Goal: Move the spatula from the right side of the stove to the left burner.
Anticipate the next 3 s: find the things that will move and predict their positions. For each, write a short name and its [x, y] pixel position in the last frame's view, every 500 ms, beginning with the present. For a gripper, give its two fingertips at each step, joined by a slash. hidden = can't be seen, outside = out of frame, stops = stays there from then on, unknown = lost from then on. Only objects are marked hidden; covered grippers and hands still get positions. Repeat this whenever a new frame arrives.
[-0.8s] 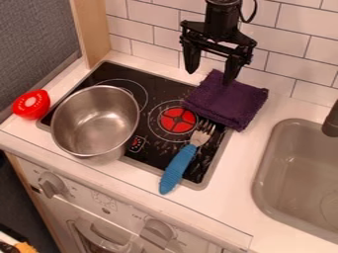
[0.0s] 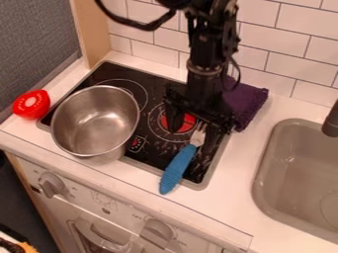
blue-handled fork: [185, 157] [188, 157] [191, 157] [188, 145] [164, 80] [137, 54] [118, 63]
black robot gripper: [173, 132]/[209, 147] [178, 141]/[206, 154] [183, 149]/[204, 161] [182, 144]/[197, 153] [159, 79]/[173, 87] [131, 54]/[146, 60] [111, 65]/[125, 71]

